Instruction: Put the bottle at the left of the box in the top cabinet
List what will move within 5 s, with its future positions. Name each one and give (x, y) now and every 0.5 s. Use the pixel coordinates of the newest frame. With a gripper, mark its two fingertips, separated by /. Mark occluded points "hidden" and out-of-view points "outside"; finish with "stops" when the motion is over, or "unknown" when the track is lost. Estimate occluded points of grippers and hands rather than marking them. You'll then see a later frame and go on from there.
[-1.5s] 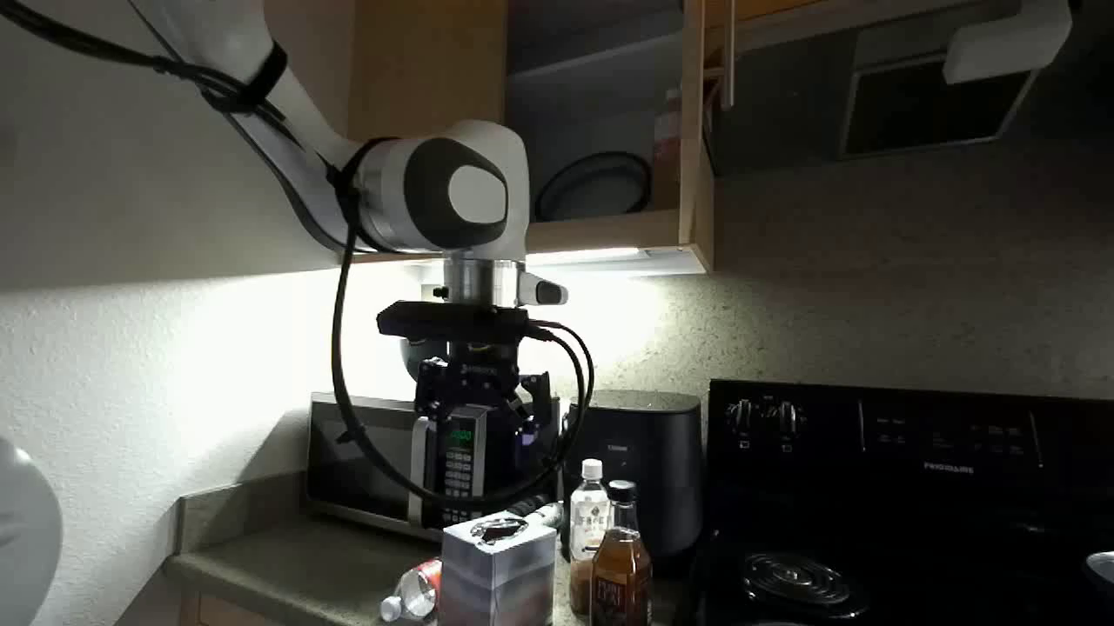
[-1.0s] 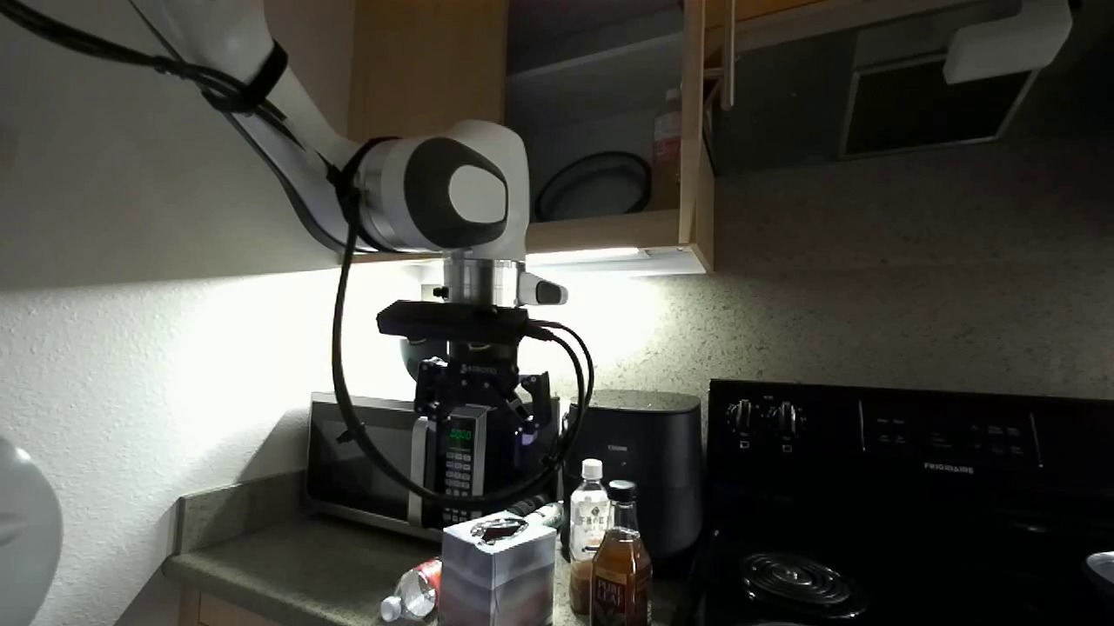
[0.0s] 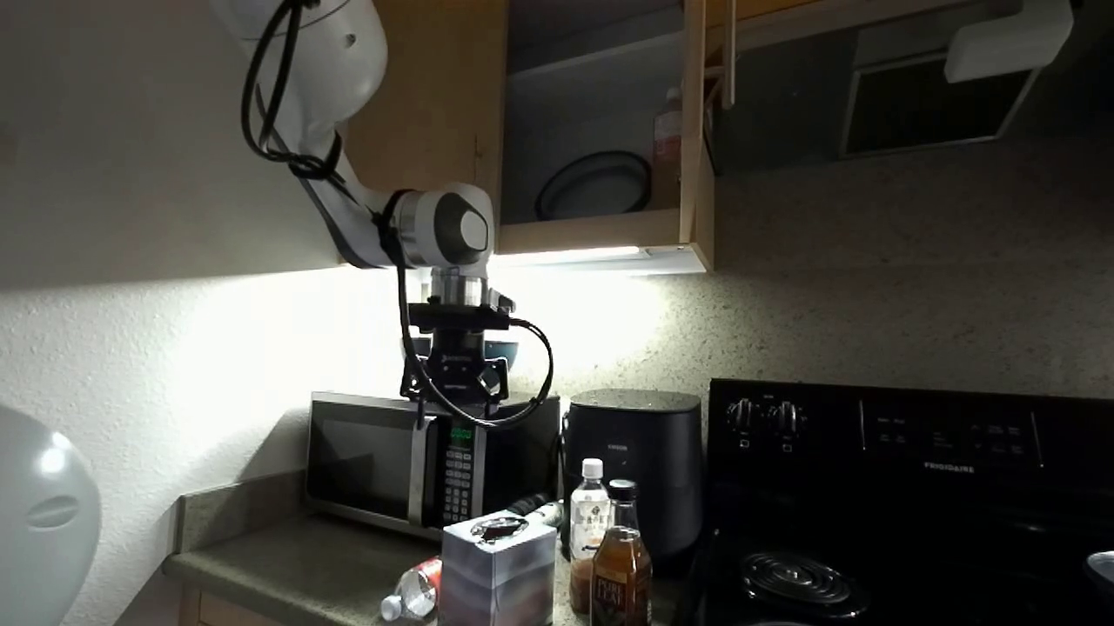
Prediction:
gripper: (485, 431)/(424, 430) (475, 430)/(415, 428) (408, 448)/(354, 436) (397, 493)/(347, 479) (402, 510)/(349, 499) (426, 533)/(372, 527) (437, 542)/(385, 540) (441, 555)/(389, 555) (429, 569)/(397, 569) (421, 566)/(408, 566) (433, 567)/(395, 567)

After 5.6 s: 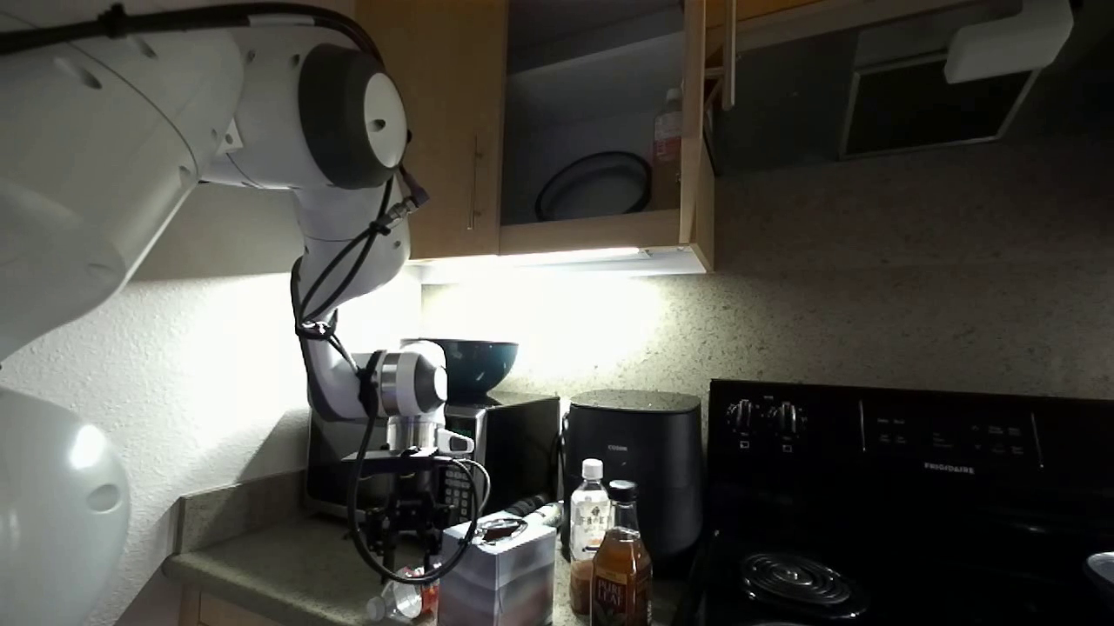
clear plastic bottle with red label: (430, 588) (430, 580) (425, 489) (415, 403) (415, 383) (440, 339) (491, 289) (506, 258) (522, 213) (534, 190) (550, 190)
gripper: (428, 584)/(390, 585) (421, 578)/(401, 578) (411, 492)/(395, 490) (395, 397)/(378, 396) (400, 381)/(383, 379) (436, 336)/(419, 334) (493, 283)/(477, 284) (500, 280)/(483, 283) (512, 225)/(496, 228) (545, 189)/(529, 193) (550, 186)/(535, 191)

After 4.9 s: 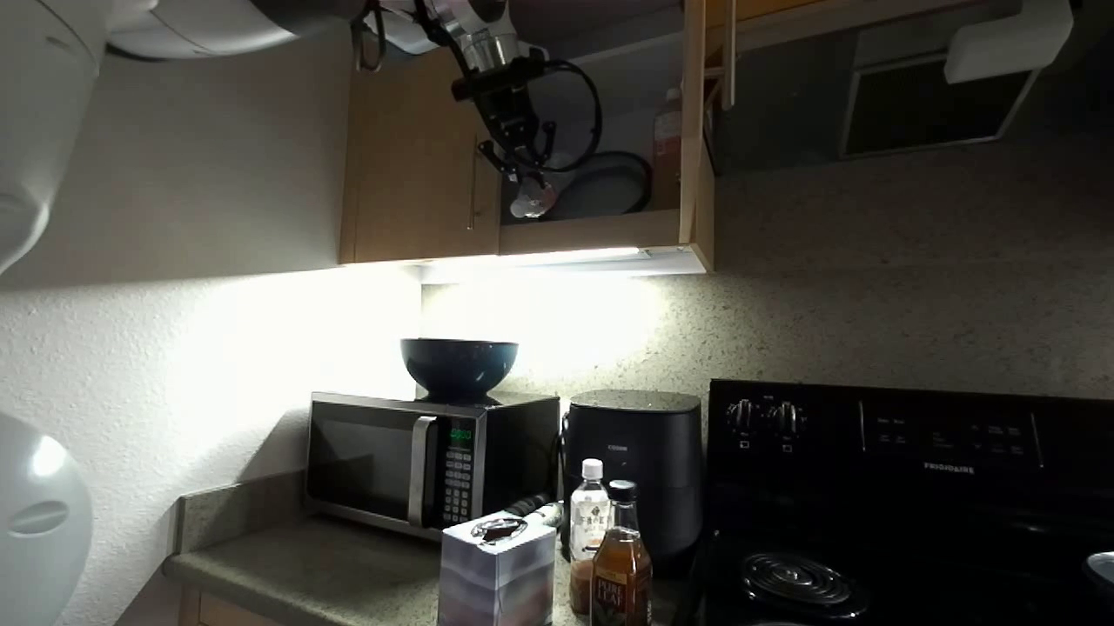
clear plastic bottle with red label: (540, 190) (580, 191) (607, 191) (619, 188) (633, 186) (630, 184) (627, 180) (619, 187) (609, 194) stops
gripper: (542, 189)/(527, 194) (582, 189)/(568, 196) (601, 193)/(590, 200) (611, 188)/(600, 195) (628, 188)/(618, 196) (624, 187)/(614, 195) (615, 190)/(606, 197) (617, 200)/(593, 216) (626, 182)/(591, 206) (629, 137)/(593, 164) (636, 114)/(599, 144)

